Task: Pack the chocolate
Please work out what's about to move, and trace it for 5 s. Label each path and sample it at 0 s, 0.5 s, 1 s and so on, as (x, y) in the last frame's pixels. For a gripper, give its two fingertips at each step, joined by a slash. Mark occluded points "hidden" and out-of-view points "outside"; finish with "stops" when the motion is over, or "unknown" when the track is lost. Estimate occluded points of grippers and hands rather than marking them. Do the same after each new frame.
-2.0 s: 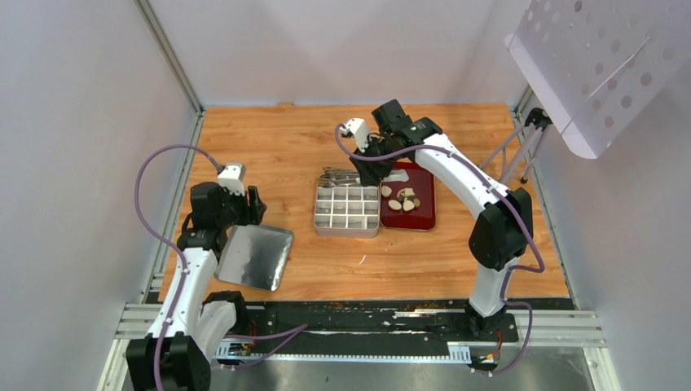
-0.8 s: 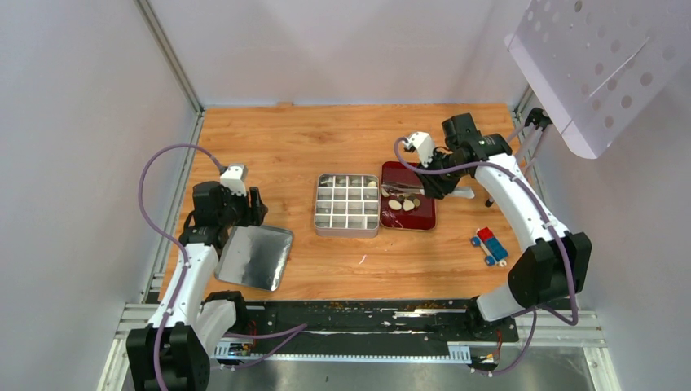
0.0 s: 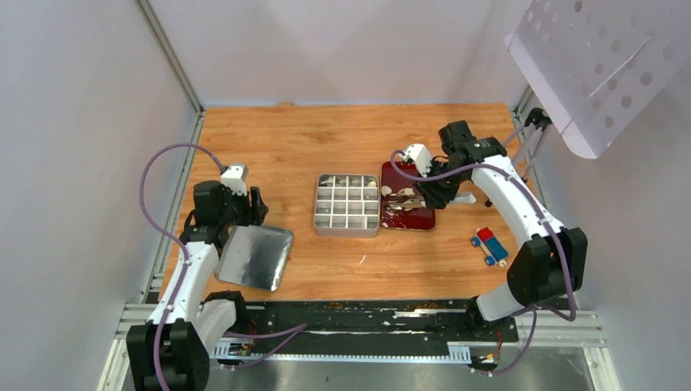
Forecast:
metal tongs with white handle: (430, 200) (432, 200) (431, 183) (419, 183) (411, 184) (409, 189) (416, 186) (423, 188) (426, 189) (424, 187) (420, 183)
robot's right gripper: (429, 207)/(434, 198) (433, 207)/(437, 199) (430, 190)/(434, 182) (415, 186)/(419, 180) (410, 191)/(414, 184) (409, 195)/(414, 187) (415, 193)/(420, 186) (429, 193)/(435, 186) (424, 195)/(431, 188) (424, 192)/(429, 186) (424, 185)/(429, 178)

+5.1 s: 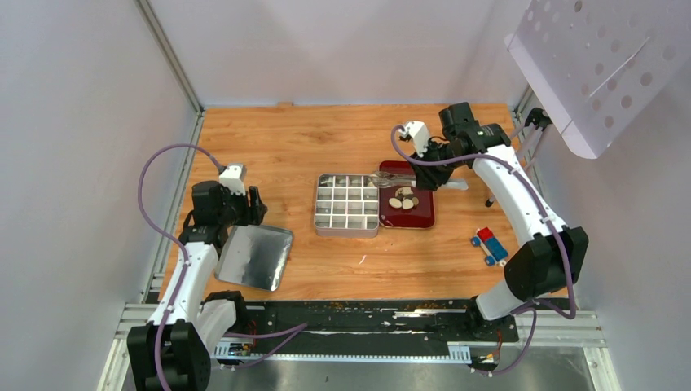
metal tongs with white handle: (419, 181) (412, 190) (411, 190) (417, 191) (425, 193) (432, 195) (433, 197) (432, 196) (428, 187) (411, 184) (396, 186)
oval white chocolate: (377, 179) (371, 191) stops
oval white chocolate: (395, 203) (395, 203) (395, 203) (395, 203) (395, 203) (395, 203) (395, 203) (396, 199) (391, 187) (371, 185) (356, 191)
robot's right gripper: (419, 188)/(424, 181) (411, 196)/(415, 189) (413, 196)/(417, 188) (413, 195)/(418, 187) (436, 192)/(441, 186) (434, 200)/(438, 194) (432, 205)/(437, 197) (433, 203)/(437, 195) (431, 193)/(436, 186) (409, 191)/(412, 183) (396, 193)/(399, 185)

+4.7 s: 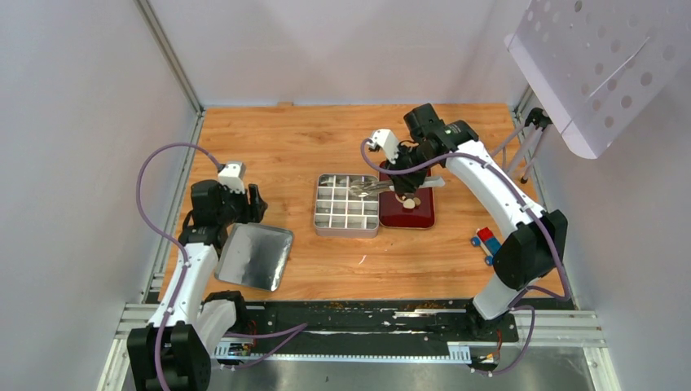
metal tongs with white handle: (397, 186) (395, 186) (401, 184) (437, 180) (439, 185) (434, 183) (434, 185) (426, 180) (405, 181) (386, 184) (381, 183)
robot's right gripper: (399, 191)/(402, 183) (394, 193)/(397, 186) (396, 190)/(400, 183) (438, 188)/(443, 183) (436, 191)/(441, 185) (433, 191)/(439, 184) (434, 192)/(440, 186) (429, 181)/(434, 175) (400, 187)/(404, 180) (387, 192)/(391, 186) (380, 189)/(384, 182)

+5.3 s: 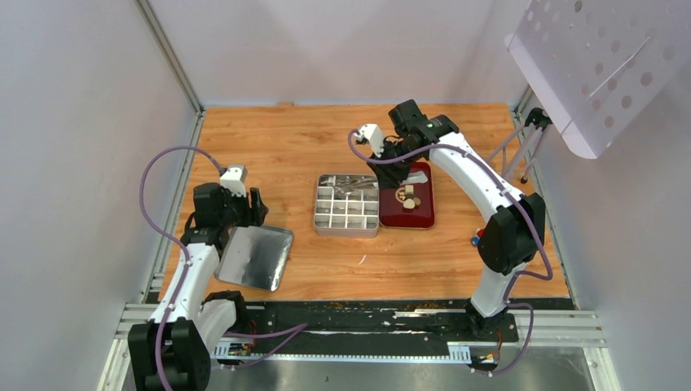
metal tongs with white handle: (380, 181) (429, 177) (437, 184) (438, 187) (440, 189) (430, 181) (403, 176) (368, 182) (364, 185) (363, 184) (369, 181)
square tan chocolate: (408, 189) (408, 189) (408, 189) (408, 189) (408, 188) (396, 180) (364, 176) (326, 187) (325, 195) stops
robot's right gripper: (383, 188)/(386, 180) (428, 184)/(433, 178) (435, 187)/(443, 180) (438, 194)/(445, 187) (438, 197)/(445, 190) (436, 183)/(443, 176) (405, 180)/(411, 172) (367, 190)/(371, 181) stops

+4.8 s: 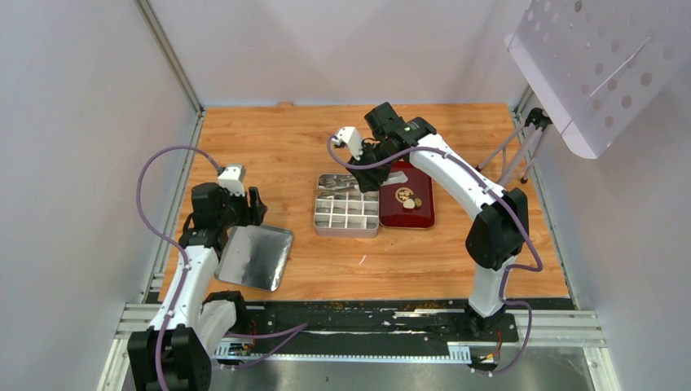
metal tongs with white handle: (363, 183) (383, 178) (445, 205) (446, 203) (442, 198) (441, 192) (441, 189) (438, 191) (437, 198) (434, 200) (433, 191)
round white chocolate: (408, 204) (408, 204) (408, 204) (408, 203) (406, 199) (406, 198) (404, 200) (404, 200) (402, 200) (398, 199) (394, 192)
robot's right gripper: (363, 190)/(367, 180) (386, 183)/(389, 176) (444, 211)/(449, 204) (444, 211)/(450, 203) (442, 206)/(448, 198) (440, 193)/(444, 188) (440, 194)/(445, 188) (436, 199)/(443, 190) (436, 206)/(443, 196) (434, 206)/(440, 198) (434, 197)/(439, 190)

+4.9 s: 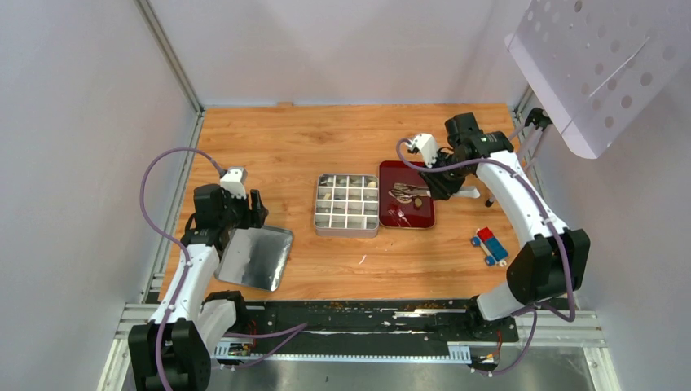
metal tongs with white handle: (434, 192) (427, 192) (419, 197) (416, 199) (434, 190) (443, 191) (448, 195) (451, 194) (435, 188) (409, 194) (399, 197)
round white chocolate: (396, 193) (384, 193) (375, 202) (371, 209) stops
small brown chocolate: (410, 191) (410, 191) (410, 191) (410, 191) (410, 191) (412, 190) (414, 188) (417, 187) (394, 181) (363, 191) (355, 199)
robot's right gripper: (434, 198)/(439, 191) (424, 197)/(428, 190) (419, 204)/(423, 197) (417, 206)/(422, 197) (434, 192)/(439, 186) (442, 196)/(448, 189) (444, 202)/(452, 194) (449, 200)/(456, 194) (435, 193)/(440, 188) (410, 200)/(414, 194) (397, 205)/(400, 198)

